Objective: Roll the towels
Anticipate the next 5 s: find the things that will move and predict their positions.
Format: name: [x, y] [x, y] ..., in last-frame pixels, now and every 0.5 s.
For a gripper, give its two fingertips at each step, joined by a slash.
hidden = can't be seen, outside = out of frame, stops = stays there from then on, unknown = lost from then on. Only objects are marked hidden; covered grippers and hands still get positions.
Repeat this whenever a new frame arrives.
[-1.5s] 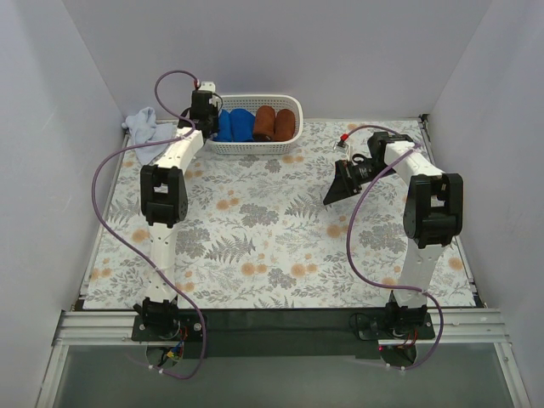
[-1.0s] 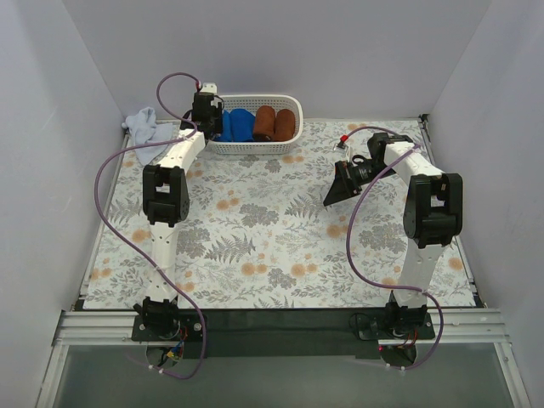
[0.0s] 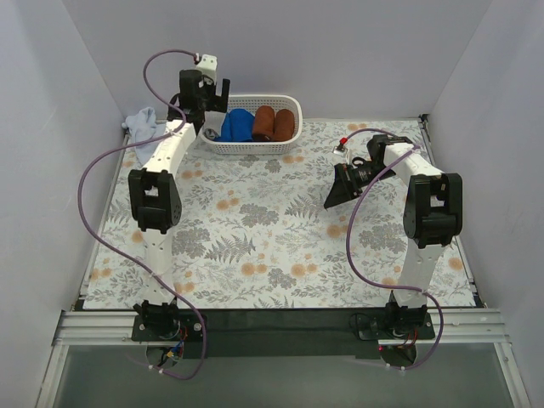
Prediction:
light blue towel: [149, 135] [149, 135] [149, 135] [165, 149] [205, 184] [251, 202] [251, 202] [251, 203] [257, 199] [271, 196] [266, 220]
robot's left gripper: [194, 93]/[223, 98] [120, 114]/[149, 117] [133, 147]/[156, 150] [150, 156]/[152, 156] [239, 178]/[247, 188] [232, 164]/[242, 176] [165, 170]/[180, 177] [183, 183]/[194, 187] [202, 188]/[204, 188] [205, 189]/[206, 191] [197, 210]/[198, 225]
robot's right gripper: [324, 206]/[332, 204] [331, 198]/[343, 190] [333, 201]/[345, 193] [333, 201]/[346, 192] [338, 204]/[350, 195] [343, 206]/[355, 199] [306, 218]/[317, 206] [311, 215]/[312, 214] [316, 214]/[317, 213] [334, 204]/[335, 203] [336, 231]/[337, 230]

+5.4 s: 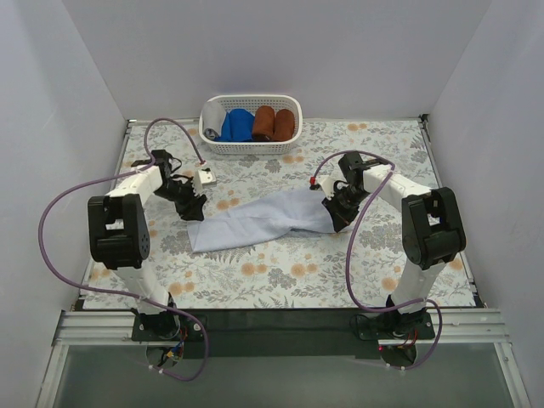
light blue towel: [266, 220] [266, 220] [264, 205] [272, 188] [276, 230] [278, 242] [279, 242] [280, 240] [281, 230] [282, 224] [284, 221]
robot's left gripper: [202, 209]/[204, 219] [210, 219]/[211, 221] [209, 196]/[209, 198] [205, 169]/[206, 172] [208, 254]/[208, 256] [203, 220]/[204, 228] [193, 211]/[198, 218] [202, 209]/[205, 214] [209, 199]/[210, 200] [211, 188]/[212, 189] [205, 183]/[209, 189]
robot's right gripper: [336, 231]/[337, 229] [336, 231]/[337, 229] [337, 226]/[338, 225] [344, 187]/[345, 186] [346, 256]/[348, 253] [344, 222]/[349, 215] [345, 206]/[353, 201] [346, 203]/[350, 201] [350, 199]/[351, 199] [356, 189]/[361, 186] [353, 187]/[359, 183]

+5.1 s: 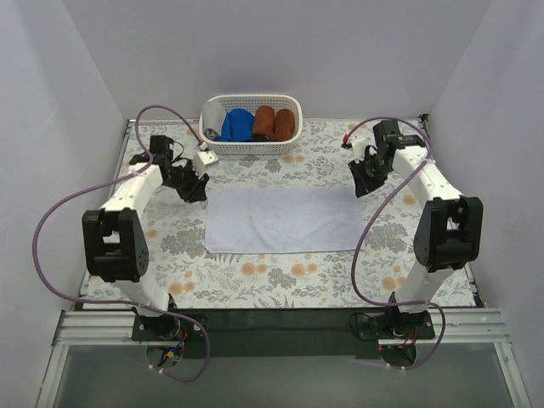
robot's left gripper: [204, 195]/[207, 200] [212, 242]/[213, 245] [209, 243]/[210, 246] [210, 249]/[211, 251] [209, 249]/[210, 250] [209, 249]/[210, 250] [206, 250]/[207, 252] [206, 250]/[208, 255] [213, 197]/[217, 204] [203, 184]/[209, 188] [201, 185]/[208, 190]
robot's right gripper: [357, 196]/[361, 194] [359, 237]/[361, 236] [364, 244]/[366, 243] [366, 245]/[367, 244] [365, 238]/[367, 236] [355, 249]/[356, 248] [360, 251]/[361, 250] [351, 251]/[357, 246] [344, 187]/[353, 181] [349, 187]/[357, 184] [350, 192]/[356, 189]

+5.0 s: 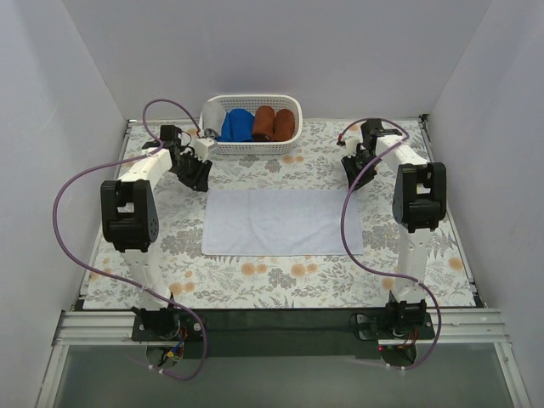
light blue towel: [281, 222] [283, 222] [283, 222] [283, 222] [282, 222] [283, 215] [282, 225] [282, 229] [283, 233] stops
robot's left gripper: [201, 185]/[208, 190] [205, 184]/[212, 188] [209, 187]/[215, 192] [212, 187]/[217, 191] [216, 187]/[217, 188] [215, 180]/[216, 181] [208, 211]/[209, 213] [208, 230]/[208, 231] [206, 225]/[207, 227] [207, 244]/[207, 245] [207, 244]/[208, 245]
robot's right gripper: [350, 191]/[355, 189] [350, 191]/[352, 191] [349, 192]/[350, 191] [348, 193]/[350, 192] [348, 190]/[350, 189] [355, 182]/[356, 181] [359, 214]/[361, 213] [360, 229]/[361, 228] [363, 228]/[364, 227] [360, 246]/[361, 245] [360, 245]/[361, 245]

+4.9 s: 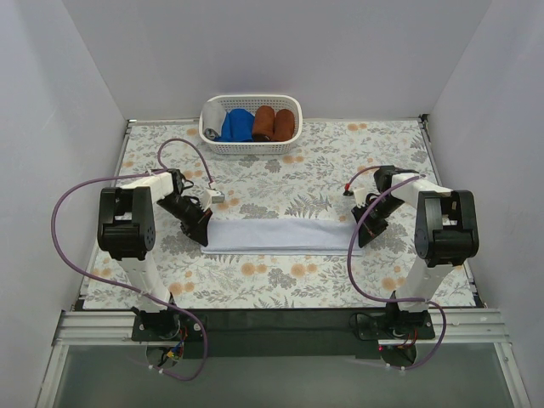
light blue towel: [281, 236] [281, 236] [281, 236] [281, 236] [280, 236] [280, 237] [280, 237] [281, 237] [282, 236] [284, 234] [289, 227]
robot's left gripper: [207, 244]/[208, 245] [205, 239]/[207, 243] [212, 212]/[214, 216] [211, 223]/[213, 224] [213, 221]/[215, 222] [223, 203]/[225, 204] [226, 217]/[228, 217] [225, 217]/[226, 217] [214, 191]/[216, 193] [218, 216]/[221, 218] [218, 214]/[221, 217]
robot's right gripper: [360, 245]/[361, 245] [360, 243]/[366, 240] [349, 221]/[351, 220] [348, 231]/[349, 231] [346, 231]/[348, 231] [328, 209]/[328, 209] [324, 232]/[324, 232] [324, 231]/[325, 232] [335, 209]/[337, 208] [345, 229]/[347, 229] [349, 194]/[356, 192]

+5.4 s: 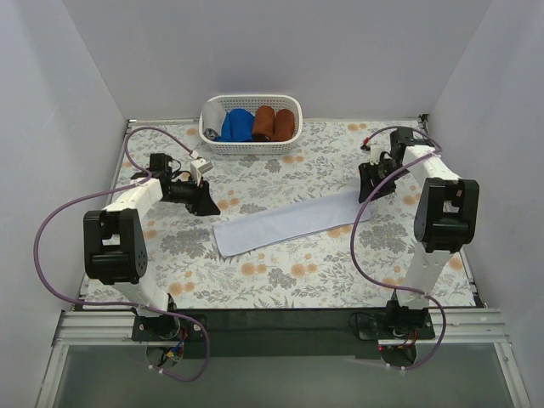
robot's left gripper: [218, 209]/[221, 212] [218, 206]/[221, 209] [217, 205]/[221, 208] [216, 205]/[220, 208] [220, 209]/[224, 211] [220, 210]/[224, 212] [221, 212]/[224, 214] [222, 211]/[225, 214] [236, 215]/[239, 219] [244, 230]/[246, 234] [246, 242]/[248, 245]
robot's right gripper: [360, 201]/[371, 199] [358, 204]/[367, 203] [361, 206]/[363, 205] [365, 194]/[366, 194] [335, 205]/[337, 204] [327, 210]/[329, 209] [326, 207]/[327, 207] [316, 208]/[324, 206] [327, 199]/[329, 199] [325, 217]/[327, 218] [336, 199]/[341, 198]

